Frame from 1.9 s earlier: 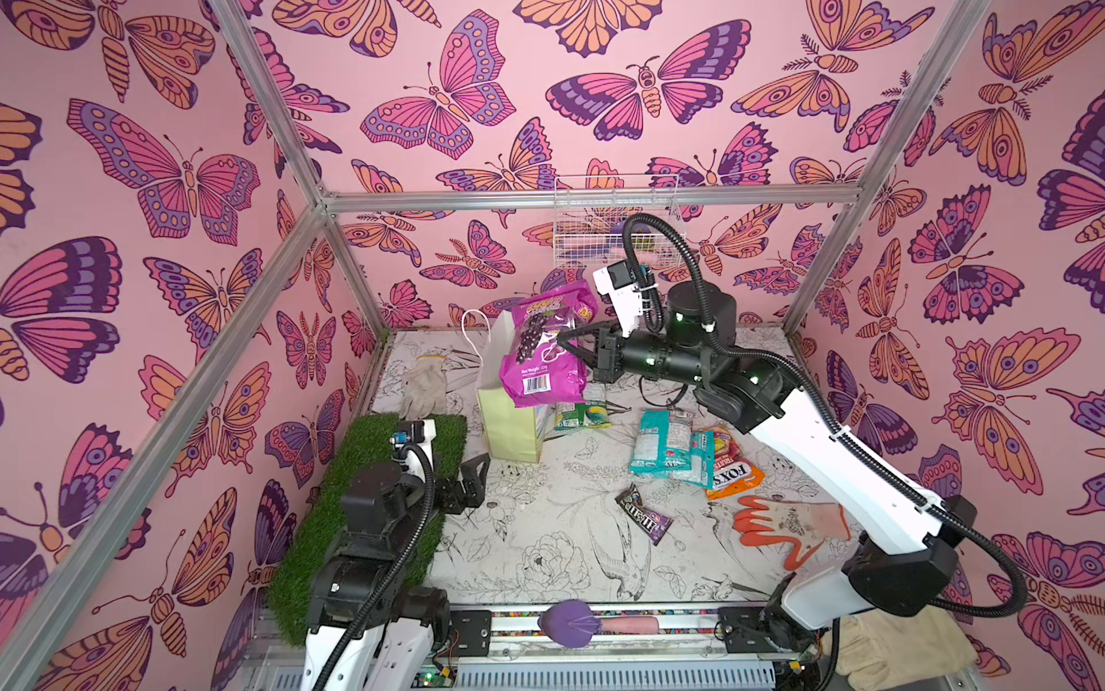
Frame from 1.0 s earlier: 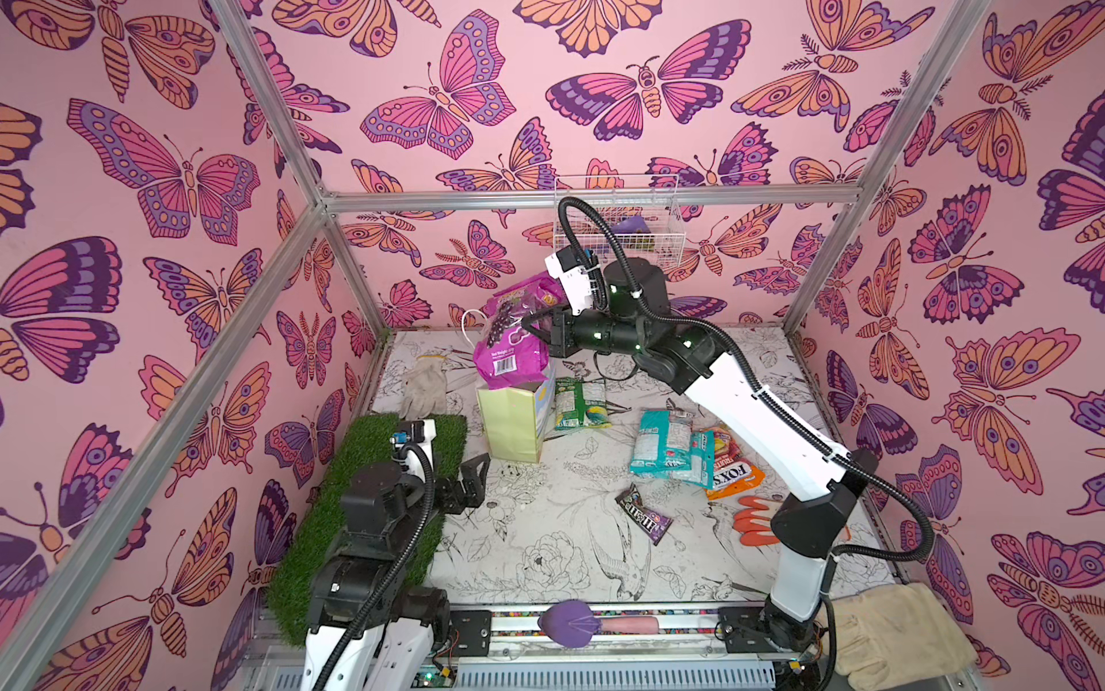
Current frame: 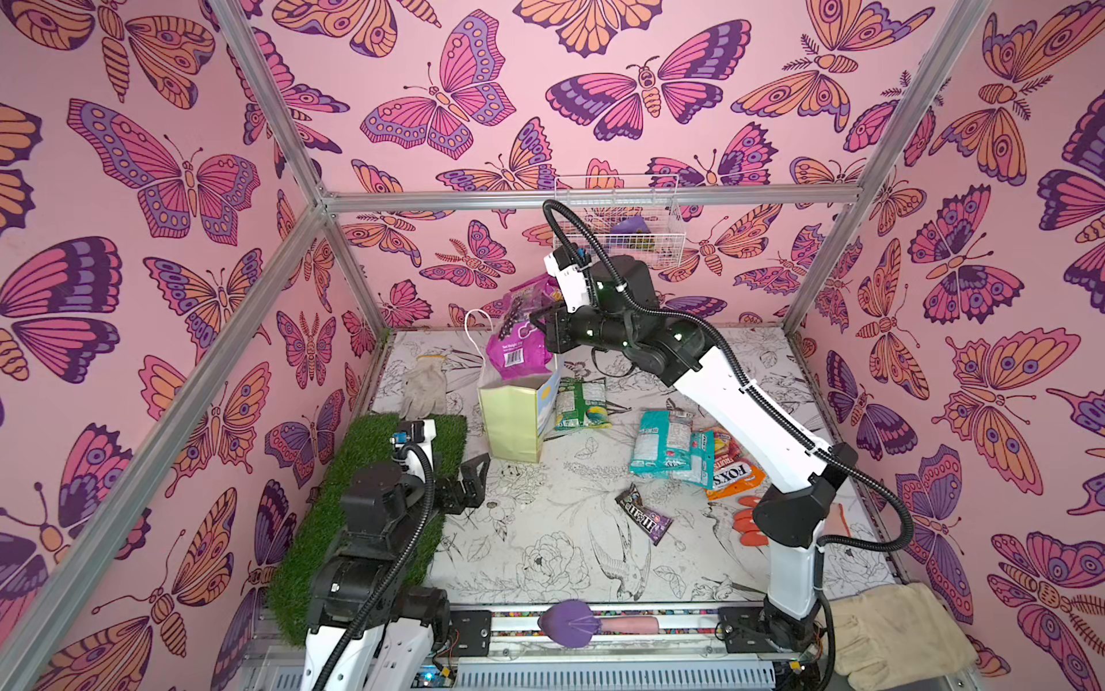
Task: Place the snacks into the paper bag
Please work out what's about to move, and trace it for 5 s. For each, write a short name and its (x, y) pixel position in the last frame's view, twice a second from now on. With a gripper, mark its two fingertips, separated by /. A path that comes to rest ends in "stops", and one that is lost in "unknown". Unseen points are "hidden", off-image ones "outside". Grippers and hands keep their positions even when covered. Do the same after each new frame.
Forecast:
purple snack bag: (525, 332) (526, 341) (525, 350) (525, 355) (525, 358) (525, 358) (525, 361) (524, 365) (533, 369) (515, 393) (509, 401)
right gripper: (530, 320)/(532, 316) (530, 328)/(532, 324) (528, 336)/(530, 332) (526, 341)/(528, 337) (525, 344)/(527, 340) (525, 344)/(527, 340) (525, 348)/(527, 344) (524, 351)/(525, 348) (523, 354)/(529, 345) (520, 350)/(535, 338) (512, 352)/(532, 338)

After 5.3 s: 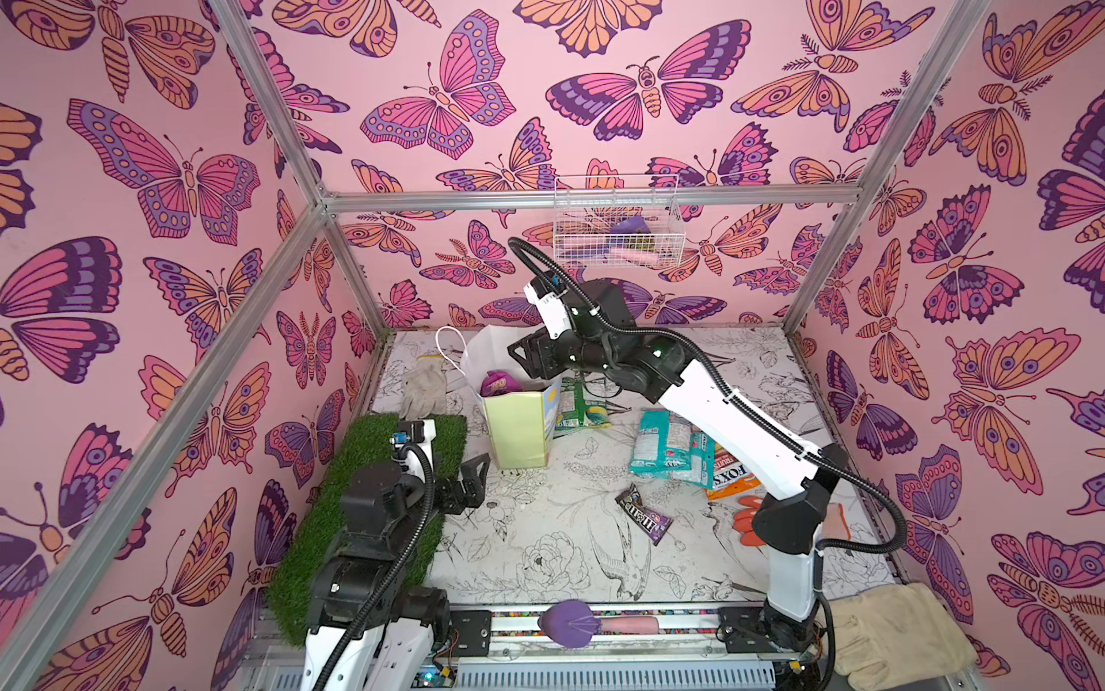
right gripper: (508, 351)/(528, 337) (519, 352)/(540, 338) (544, 359)/(563, 345) (595, 358)/(611, 344) (600, 373)/(618, 354) (601, 396)/(616, 371) (601, 404)/(615, 378) (603, 413)/(615, 387) (600, 413)/(614, 388) (599, 413)/(610, 392) (598, 412)/(604, 400)

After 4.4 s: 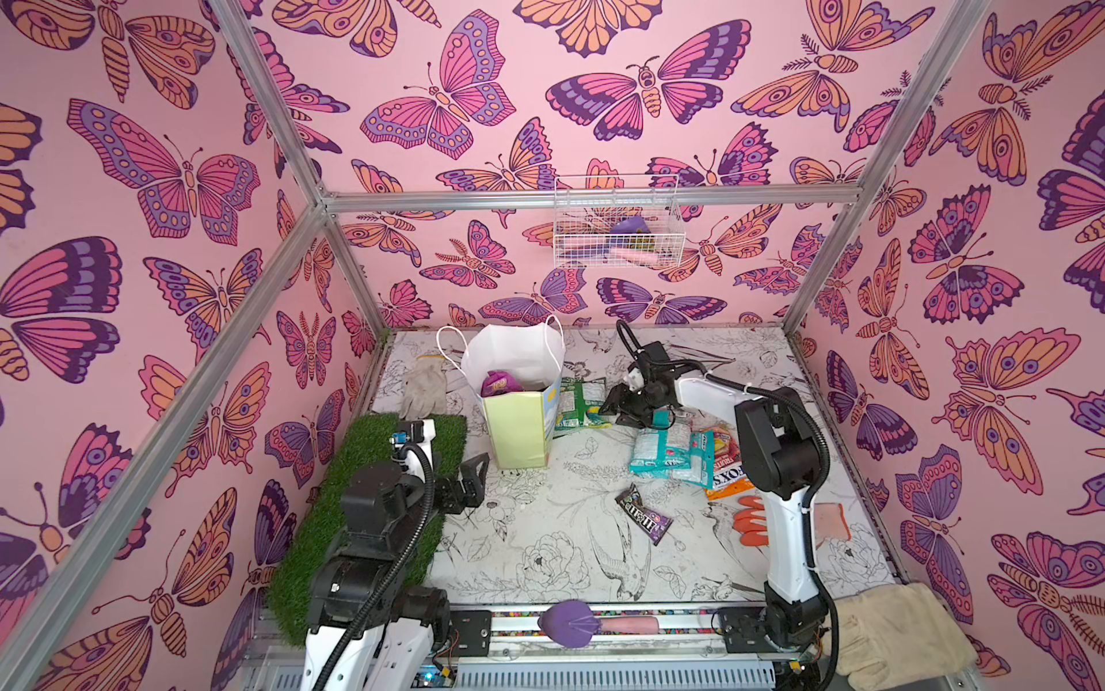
green snack bag: (580, 403) (580, 403) (580, 403) (581, 406) (583, 409) (585, 409) (597, 406) (611, 411) stops

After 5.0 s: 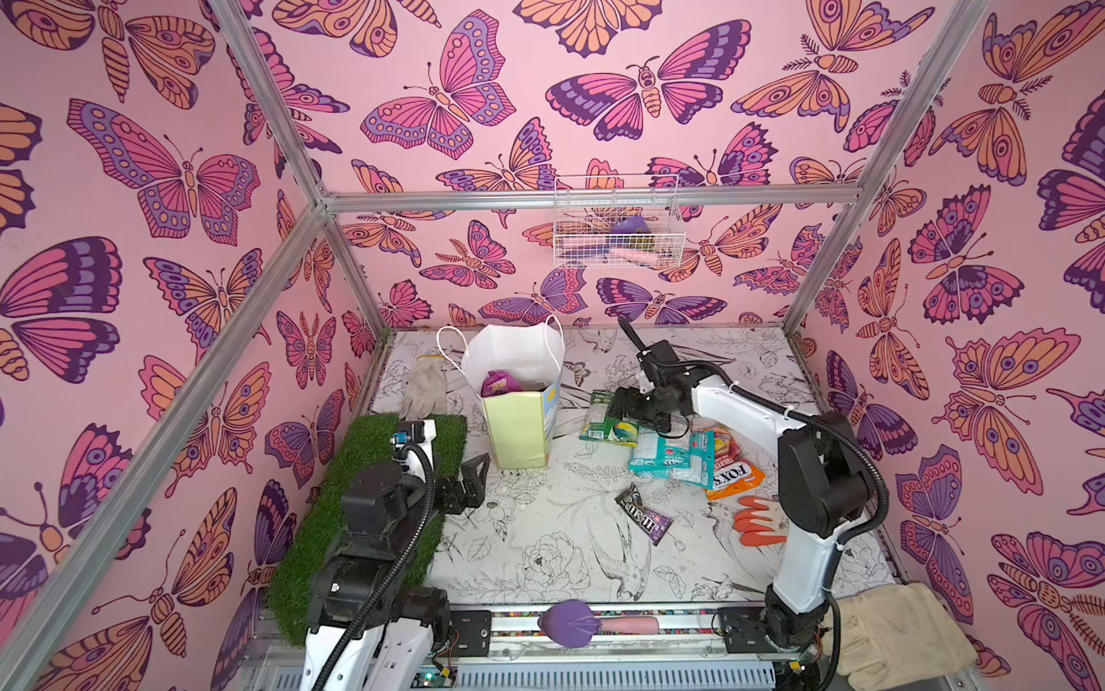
green snack bag: (611, 418) (611, 418) (611, 418) (608, 418) (606, 419) (605, 419) (606, 415) (611, 404) (615, 394) (620, 385) (621, 379)
right gripper: (606, 415)/(618, 390) (608, 416)/(619, 391) (609, 416)/(619, 393) (606, 414)/(616, 395) (608, 415)/(615, 402) (611, 418)/(615, 410) (615, 415)/(616, 410) (619, 404)/(620, 399) (623, 392)/(624, 388) (627, 383)/(628, 380) (628, 379)/(629, 375)

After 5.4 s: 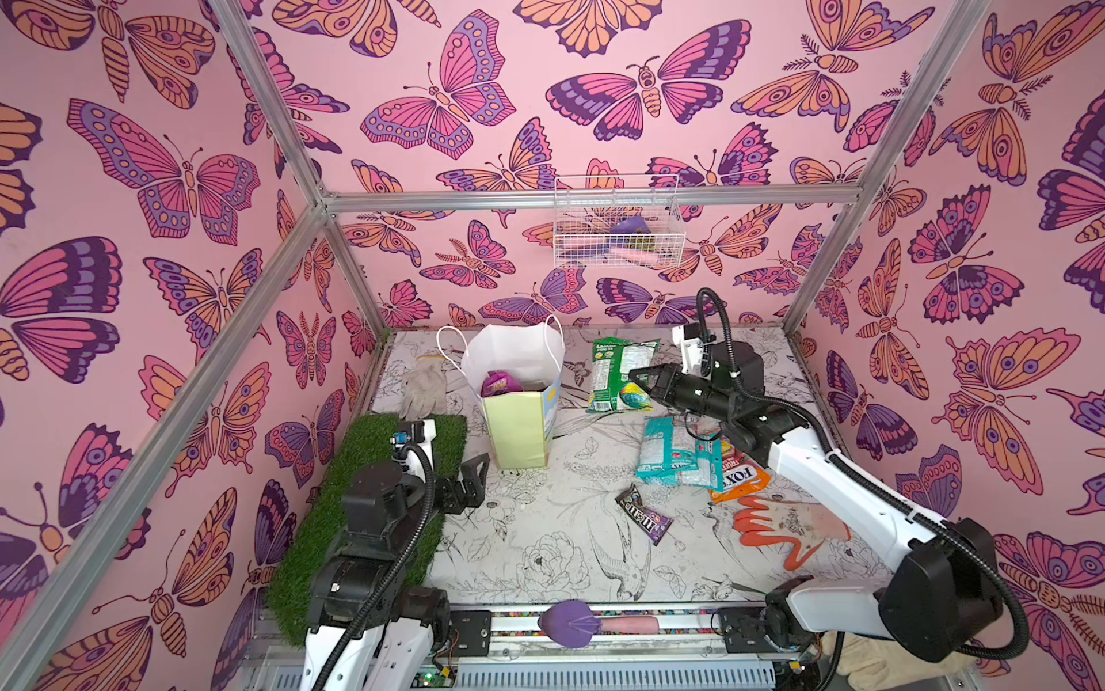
green snack bag: (622, 375) (614, 372) (607, 369) (599, 366) (590, 352) (577, 341) (564, 336) (550, 334) (535, 336) (528, 334) (522, 343)
right gripper: (628, 375)/(630, 371) (622, 373)/(623, 369) (615, 370)/(616, 367) (608, 368)/(610, 365) (597, 355)/(599, 352) (586, 344)/(587, 341) (571, 340)/(573, 337) (555, 340)/(557, 336) (540, 341)/(542, 337) (532, 338)/(534, 334) (524, 347)/(526, 343)

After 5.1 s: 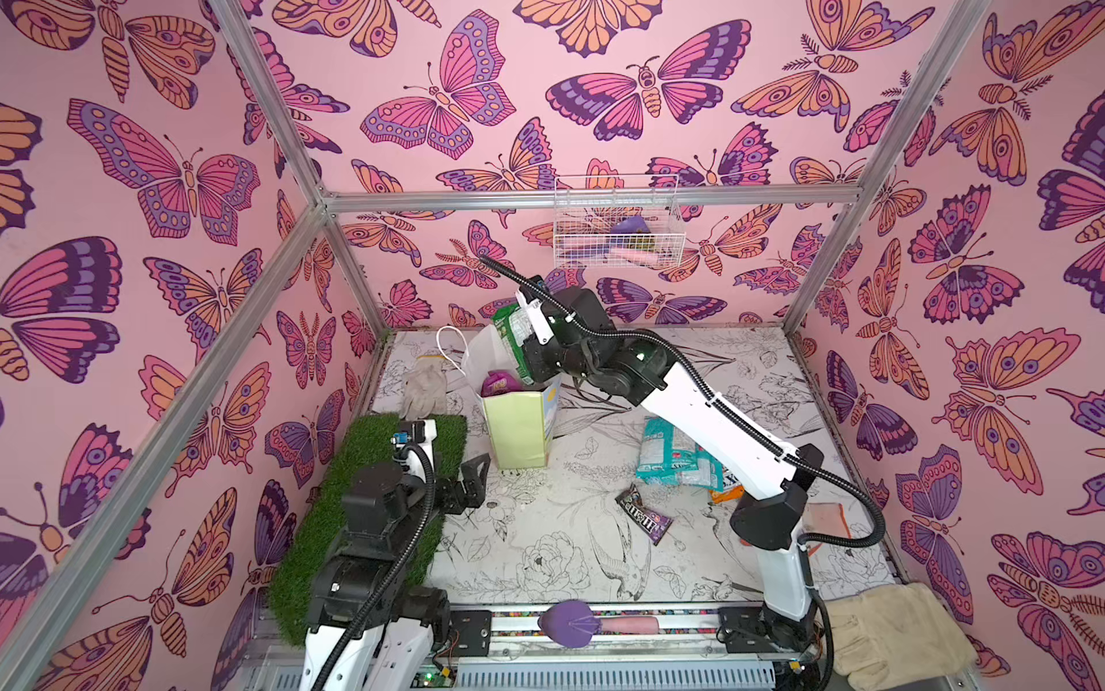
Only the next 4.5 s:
green snack bag: (521, 345) (521, 350) (521, 353) (521, 358) (521, 362) (521, 366) (521, 384) stops
left gripper: (489, 454)/(447, 446) (489, 454)/(447, 446) (489, 454)/(447, 446) (489, 454)/(447, 446) (490, 455)/(448, 447) (496, 461)/(452, 450) (504, 466)/(461, 454) (512, 470)/(470, 456) (524, 475)/(484, 460) (562, 487)/(525, 469)
right gripper: (523, 349)/(525, 345) (522, 356)/(523, 353) (520, 360)/(522, 356) (518, 364)/(519, 361) (516, 367)/(518, 364) (514, 368)/(521, 361) (511, 370)/(528, 354) (510, 366)/(529, 351) (522, 365)/(545, 351) (576, 373)/(603, 360)

